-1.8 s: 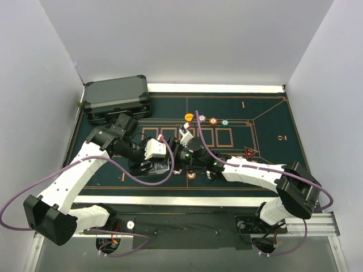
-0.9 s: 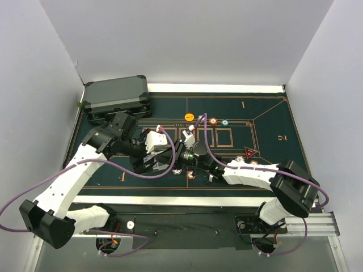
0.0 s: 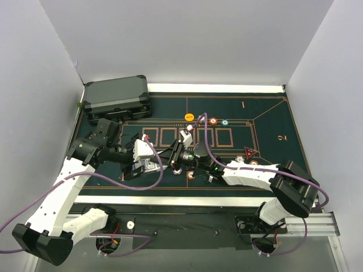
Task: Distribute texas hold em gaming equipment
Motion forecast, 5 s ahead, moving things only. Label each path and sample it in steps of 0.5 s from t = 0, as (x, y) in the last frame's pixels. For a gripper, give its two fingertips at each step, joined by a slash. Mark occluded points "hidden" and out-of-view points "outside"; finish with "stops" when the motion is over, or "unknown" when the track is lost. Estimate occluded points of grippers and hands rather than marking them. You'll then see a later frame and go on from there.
playing card deck in box: (147, 167) (147, 169) (147, 169) (148, 171) (150, 174) (149, 177) (150, 176) stops
left gripper: (143, 175)/(140, 159) (142, 178)/(140, 161) (142, 178)/(140, 161) (142, 181)/(141, 163) (142, 184)/(141, 166) (142, 187)/(140, 169) (144, 186)/(141, 168) stops
right gripper: (155, 155)/(157, 161) (154, 157)/(156, 162) (154, 158)/(156, 162) (155, 159)/(156, 164) (158, 166)/(159, 169) (156, 167)/(158, 169) (162, 169)/(164, 171) (166, 170)/(168, 173) (160, 167)/(163, 174) (162, 171)/(164, 174) (168, 168)/(170, 170)

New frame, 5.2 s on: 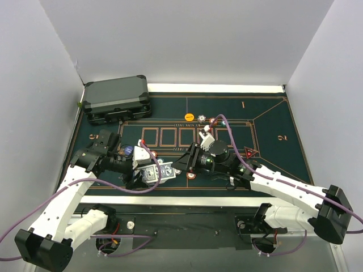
playing card deck in box: (150, 174) (149, 173) (150, 171) (153, 165) (153, 165) (151, 171) (153, 174) (153, 174) (153, 172) (153, 174) (153, 177)
blue-backed playing card: (164, 171) (164, 172) (167, 169) (169, 162) (169, 162) (167, 164) (164, 167) (163, 164) (162, 164) (163, 167) (164, 171)
left gripper: (146, 185)/(142, 166) (146, 184)/(143, 165) (148, 182)/(145, 163) (149, 175)/(146, 158) (149, 175)/(146, 158) (150, 181)/(145, 163) (150, 184)/(146, 167) (151, 184)/(146, 167) (151, 182)/(146, 165) (150, 184)/(146, 167) (149, 186)/(146, 169)
right gripper: (171, 165)/(172, 167) (166, 172)/(168, 174) (168, 167)/(170, 168) (165, 165)/(167, 167) (160, 165)/(162, 167) (160, 169)/(162, 171) (159, 171)/(161, 173) (159, 167)/(161, 171) (160, 165)/(161, 171) (161, 166)/(163, 170) (164, 168)/(166, 170)

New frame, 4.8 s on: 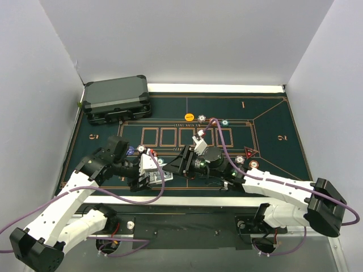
blue-backed playing card: (162, 172) (167, 170) (170, 167) (167, 147) (164, 128) (157, 133) (150, 139) stops
right gripper: (162, 168)/(164, 170) (166, 168)/(168, 170) (170, 166)/(172, 168) (168, 145)/(170, 147) (166, 124)/(168, 126) (160, 129)/(161, 131) (154, 137)/(156, 138) (160, 143)/(163, 146) (162, 161)/(166, 166) (156, 165)/(159, 174) (155, 168)/(159, 176)

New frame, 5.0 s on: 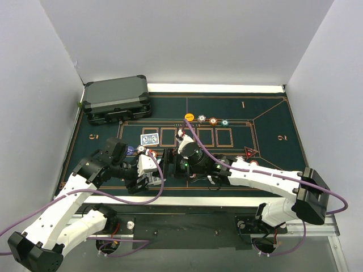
blue-backed playing card: (156, 175) (156, 175) (156, 175) (156, 175) (157, 175) (160, 174) (162, 172) (164, 171) (175, 165) (190, 146) (201, 119)
right gripper: (155, 168)/(159, 176) (159, 168)/(163, 174) (162, 169)/(165, 173) (160, 167)/(163, 172) (161, 170)/(164, 173) (165, 168)/(168, 171) (165, 167)/(168, 170) (164, 169)/(166, 171) (177, 164)/(178, 166) (192, 145)/(193, 146) (203, 117)/(204, 119)

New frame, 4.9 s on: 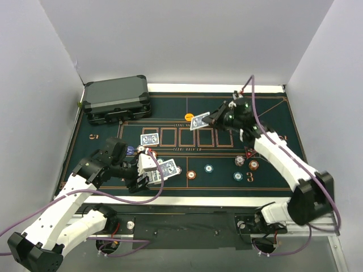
blue-backed playing card: (200, 121) (208, 108) (213, 108) (213, 110) stops
blue-backed playing card: (167, 169) (167, 169) (167, 169) (167, 169) (167, 169) (167, 169) (169, 168) (177, 164) (206, 159) (217, 157) (219, 158)
right gripper: (202, 119)/(203, 121) (210, 106)/(211, 108) (211, 109)/(213, 111) (197, 121)/(201, 123) (183, 132)/(189, 135) (170, 153)/(174, 157) (170, 160)/(173, 163) (178, 161)/(180, 163) (207, 156)/(208, 158) (219, 154)/(220, 156) (222, 153)/(224, 156)

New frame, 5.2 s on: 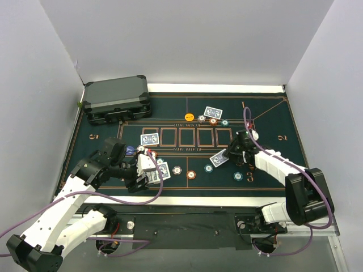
blue-backed playing card: (159, 172) (159, 172) (159, 172) (159, 172) (159, 172) (163, 170) (167, 169) (167, 169) (166, 172) stops
right gripper: (222, 153)/(225, 156) (223, 143)/(230, 147) (173, 157)/(177, 161) (161, 164)/(164, 170) (160, 168)/(162, 171) (165, 167)/(167, 169) (167, 165)/(170, 168) (165, 166)/(167, 169) (162, 168)/(164, 170) (164, 170)/(165, 172) (169, 172)/(170, 173)

